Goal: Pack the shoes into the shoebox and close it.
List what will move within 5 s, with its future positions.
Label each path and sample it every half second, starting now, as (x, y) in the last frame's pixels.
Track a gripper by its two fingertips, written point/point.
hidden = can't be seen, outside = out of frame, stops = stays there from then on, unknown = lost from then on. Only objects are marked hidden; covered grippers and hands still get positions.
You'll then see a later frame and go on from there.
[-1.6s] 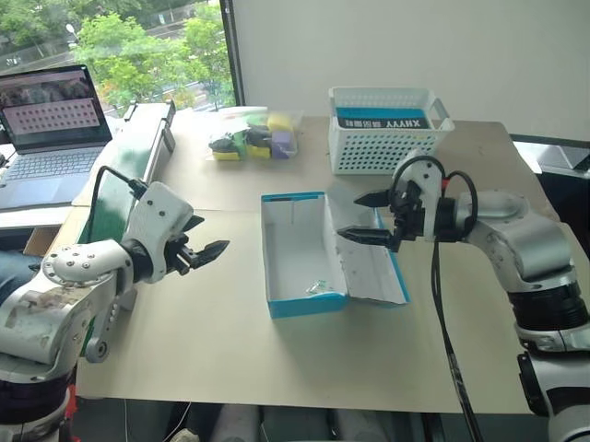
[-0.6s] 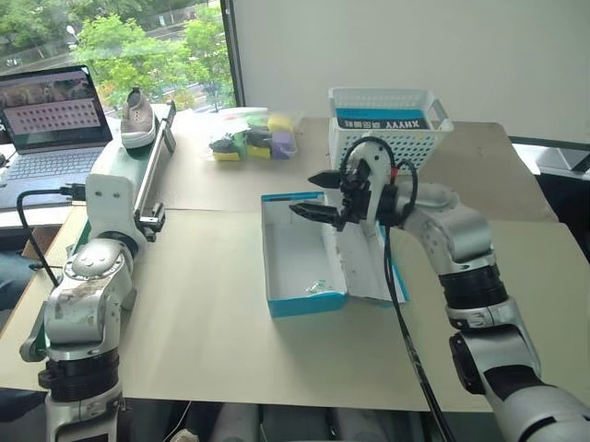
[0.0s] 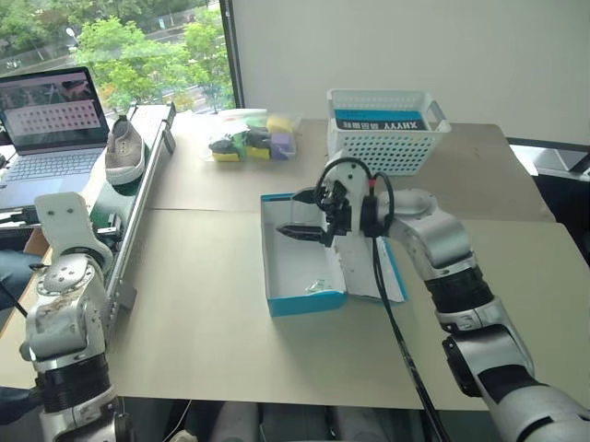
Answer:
grey sneaker with white sole: (124, 154) (113, 182) (101, 211) (139, 173) (258, 118) (304, 105) (322, 101) (328, 96) (340, 96) (349, 103) (328, 144)
left gripper: (114, 215)/(77, 214) (105, 219)/(79, 217) (95, 222)/(81, 220) (127, 177)/(117, 176) (246, 128)/(235, 125) (287, 118)/(277, 115) (303, 116)/(293, 112) (306, 112)/(296, 108) (318, 112)/(308, 108) (323, 121)/(310, 118) (288, 155)/(268, 152)
right gripper: (276, 228)/(291, 197) (283, 229)/(299, 198) (291, 230)/(307, 199) (297, 216)/(315, 188) (312, 155)/(336, 142) (331, 128)/(347, 126) (334, 103)/(351, 105) (347, 98)/(361, 100) (349, 97)/(364, 101) (339, 111)/(353, 112) (327, 144)/(338, 143)

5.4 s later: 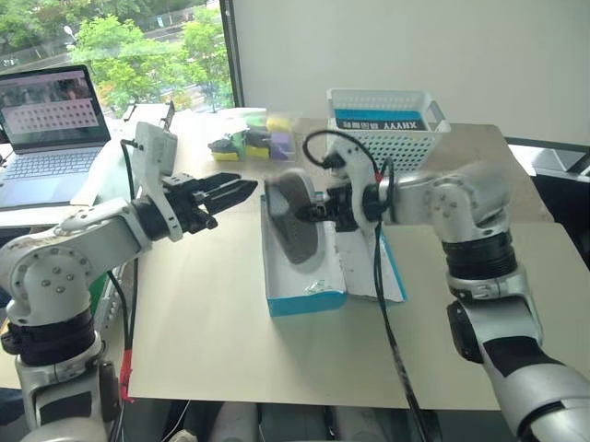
grey sneaker with white sole: (293, 217) (328, 236) (324, 238) (308, 243) (299, 245) stops
grey sneaker with white sole: hidden hidden hidden hidden hidden (120, 111) (121, 142) (109, 170) (97, 201) (85, 219) (161, 187)
blue shoebox with hinged lid: (318, 252) (340, 244) (338, 245) (324, 249) (315, 253) stops
left gripper: (258, 183)/(241, 176) (260, 185)/(243, 179) (261, 188)/(244, 181) (235, 180)/(214, 174) (142, 182)/(116, 177) (90, 213)/(57, 208) (117, 221)/(77, 217) (120, 229)/(80, 226) (113, 218)/(74, 215) (108, 218)/(79, 212) (182, 193)/(155, 185)
right gripper: (295, 215)/(306, 208) (325, 230)/(333, 220) (316, 228)/(326, 213) (315, 193)/(333, 164) (301, 174)/(327, 148) (267, 202)/(287, 170) (258, 223)/(277, 191) (252, 240)/(270, 207) (256, 246)/(275, 214) (264, 244)/(282, 212) (296, 183)/(309, 174)

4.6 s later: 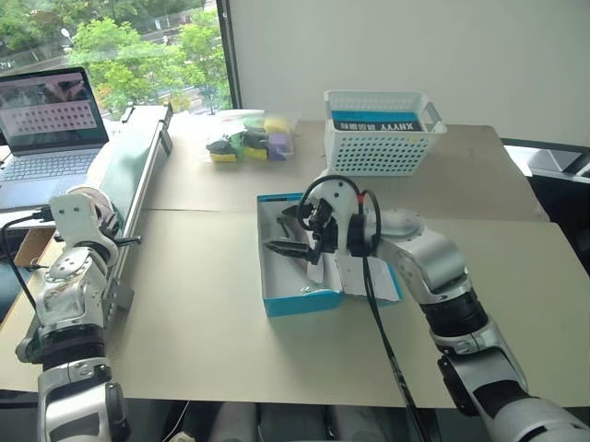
grey sneaker with white sole: (92, 217) (179, 179) (262, 148) (319, 143) (328, 140) (324, 145) (328, 186) (296, 224) (289, 234) (288, 251) (285, 248)
left gripper: (115, 216)/(88, 211) (199, 187)/(172, 178) (279, 162)/(253, 152) (336, 157)/(310, 152) (343, 159)/(320, 154) (323, 166)/(299, 161) (245, 161)/(221, 153) (240, 194)/(217, 188) (240, 197)/(217, 190) (243, 202)/(220, 194) (253, 218)/(233, 205)
right gripper: (264, 244)/(282, 212) (304, 167)/(315, 164) (336, 106)/(342, 130) (334, 111)/(340, 144) (317, 125)/(322, 146) (317, 144)/(321, 157) (322, 176)/(326, 185) (284, 210)/(290, 217) (280, 222)/(287, 229) (283, 243)/(289, 247) (280, 249)/(284, 241)

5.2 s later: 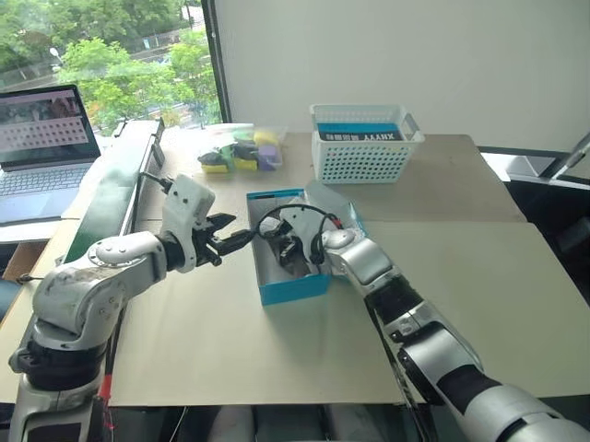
grey sneaker with white sole: (286, 250) (282, 255) (291, 239) (300, 254) (308, 269) (310, 269) (311, 269) (308, 268) (307, 267) (307, 267) hidden
blue shoebox with hinged lid: (308, 244) (311, 243) (319, 233) (323, 243) (326, 253) (328, 253) (330, 253) (327, 252) (332, 246) (331, 243) (319, 249)
left gripper: (254, 233)/(236, 216) (258, 245)/(241, 227) (262, 244)/(242, 227) (264, 244)/(245, 227) (265, 245)/(248, 227) (274, 250)/(263, 227) (285, 249)/(277, 223) (280, 246)/(274, 220) (277, 242)/(272, 215) (274, 238)/(269, 211) (274, 233)/(268, 207)
right gripper: (280, 256)/(279, 241) (275, 268)/(271, 246) (284, 253)/(283, 227) (287, 253)/(295, 223) (290, 252)/(306, 219) (362, 252)/(374, 237) (399, 284)/(405, 281) (389, 283)/(394, 281) (393, 263)/(399, 260) (389, 247)/(395, 243) (348, 250)/(354, 246)

